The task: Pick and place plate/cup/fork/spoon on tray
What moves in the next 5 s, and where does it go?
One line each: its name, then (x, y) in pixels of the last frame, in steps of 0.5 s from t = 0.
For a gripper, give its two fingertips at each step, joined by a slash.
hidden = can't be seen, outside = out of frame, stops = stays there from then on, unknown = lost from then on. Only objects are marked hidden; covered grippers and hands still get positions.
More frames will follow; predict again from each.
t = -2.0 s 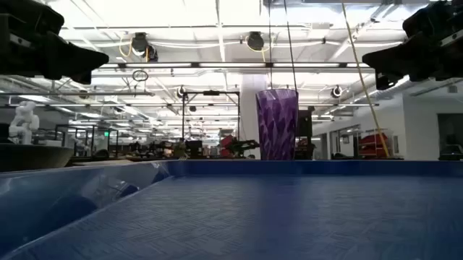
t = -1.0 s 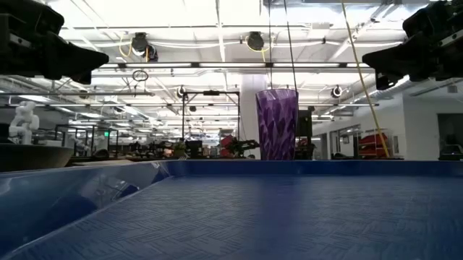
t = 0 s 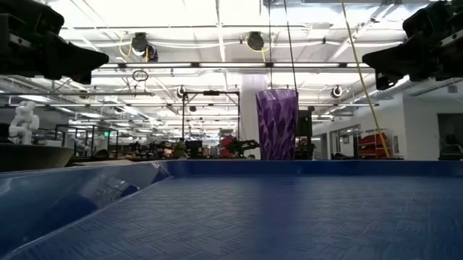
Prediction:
robot's left gripper: (108, 59)/(106, 58) (108, 58)/(106, 57) (108, 59)/(106, 57) (108, 58)/(106, 57) (108, 58)/(106, 57) (108, 58)/(106, 57) (110, 60)/(108, 59) (110, 60)/(108, 59) (110, 61)/(108, 60) (116, 25)/(114, 23) (149, 14)/(148, 12)
robot's right gripper: (368, 73)/(368, 73) (368, 72)/(368, 72) (367, 64)/(367, 64) (361, 26)/(361, 26) outside outside (282, 6)/(282, 6) (286, 69)/(286, 69) (292, 81)/(287, 84) (290, 93)/(283, 95) (289, 95)/(283, 98)

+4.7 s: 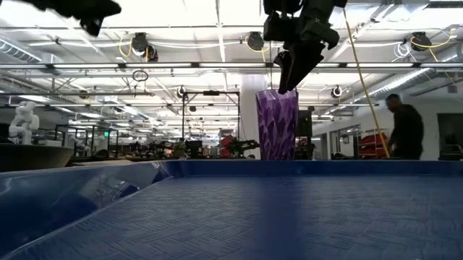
purple textured cup: (277, 127) (286, 122) (296, 118) (315, 107) (377, 72) (397, 83) (417, 94) (434, 103) (437, 107) (441, 110) (443, 113)
robot's left gripper: (123, 10)/(122, 7) (165, 41)/(163, 40) (180, 53)/(180, 52) (185, 52)/(185, 52) (187, 48)/(186, 47) (180, 32)/(179, 30) (182, 11)/(181, 8) (182, 10)/(181, 8) (182, 10)/(181, 7) (174, 5)/(172, 2) outside
robot's right gripper: (288, 95)/(283, 97) (289, 96)/(283, 98) (288, 105)/(288, 106) (316, 79)/(316, 79) (374, 40)/(374, 40) (417, 21)/(417, 21) (435, 48)/(435, 48) (436, 68)/(436, 68) (446, 77)/(446, 77) (449, 78)/(444, 81) (424, 56)/(418, 62)

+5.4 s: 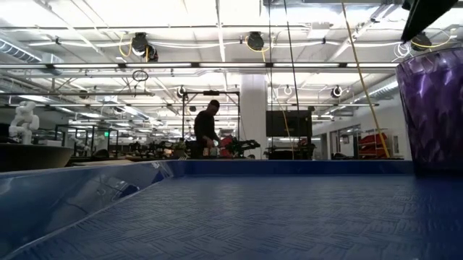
dark round plate: (22, 157) (22, 157) (22, 157) (56, 111) (91, 65) (182, 36) (332, 46) (380, 108) (384, 122) (389, 136) (389, 146)
robot's left gripper: outside outside outside outside outside outside outside (444, 28)/(445, 27) (423, 68)/(431, 64) (301, 4)/outside (205, 18)/(203, 15)
robot's right gripper: (412, 34)/(406, 43) outside outside outside outside outside outside outside outside outside (306, 18)/(306, 24)

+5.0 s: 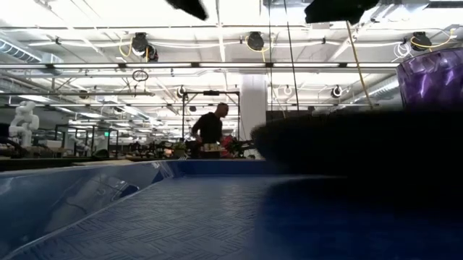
purple textured cup: (442, 113) (442, 113) (451, 112) (460, 110) stops
dark round plate: (389, 146) (391, 164) (392, 164) (392, 158) stops
fork with orange handle: hidden hidden hidden hidden hidden hidden hidden hidden hidden (181, 19) (214, 16)
robot's left gripper: (205, 18)/(203, 15) (181, 21)/(182, 15) (166, 54)/(170, 48) (127, 115)/(139, 108) (118, 128)/(130, 123) (129, 148)/(146, 143) (144, 169)/(163, 166) (153, 174)/(158, 174) (159, 159)/(160, 159) (197, 68)/(198, 67) (228, 38)/(229, 37)
robot's right gripper: (306, 18)/(306, 24) (311, 21)/(311, 31) (354, 57)/(354, 63) (360, 47)/(362, 55) (332, 40)/(335, 47) outside/(317, 4) outside outside/(332, 5) (345, 2)/(345, 10) (364, 25)/(365, 29) (364, 26)/(365, 30)

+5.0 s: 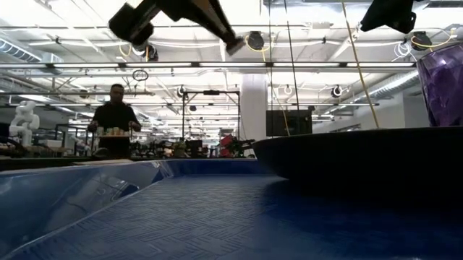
fork with orange handle: (214, 16) (204, 80) (225, 158) (225, 188) stops
robot's left gripper: (228, 38)/(229, 37) (217, 128)/(219, 127) (229, 171)/(232, 169) (218, 179)/(240, 167) (195, 120)/(216, 110) (207, 74)/(219, 66) (201, 71)/(214, 62) (157, 63)/(167, 56) (138, 52)/(146, 46) (143, 51)/(151, 46) (175, 41)/(185, 30)
robot's right gripper: (364, 26)/(365, 30) (356, 20)/(356, 25) (348, 23)/(348, 27) (347, 24)/(348, 27) (344, 38)/(346, 42) (342, 105)/(346, 107) (349, 144)/(354, 144) (364, 174)/(370, 173) (364, 175)/(366, 175) (348, 145)/(350, 146) (308, 103)/(310, 105)

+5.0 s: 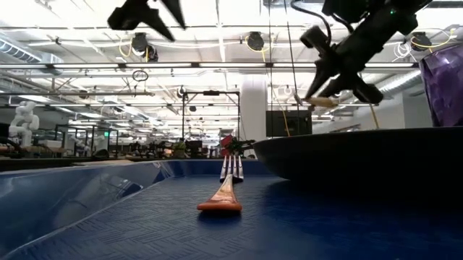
spoon with yellow handle: (315, 102) (289, 57) (275, 30) (274, 29) (273, 28) (270, 26) (244, 26) (200, 55) (185, 112) (173, 143) (166, 151)
robot's left gripper: (175, 41)/(185, 30) (234, 4)/outside (254, 43)/(284, 7) (276, 39)/(296, 13) (280, 39)/(285, 33) (286, 42)/(288, 38) (262, 16)/(265, 11) (190, 57)/(196, 50) (199, 131)/(206, 122) (167, 173)/(186, 154) (149, 169)/(187, 135)
robot's right gripper: (308, 103)/(310, 105) (283, 57)/(285, 59) (271, 31)/(272, 34) (270, 31)/(271, 34) (271, 32)/(272, 35) (271, 28)/(273, 36) (304, 23)/(310, 46) (319, 7)/(322, 31) (320, 3)/(323, 28) stops

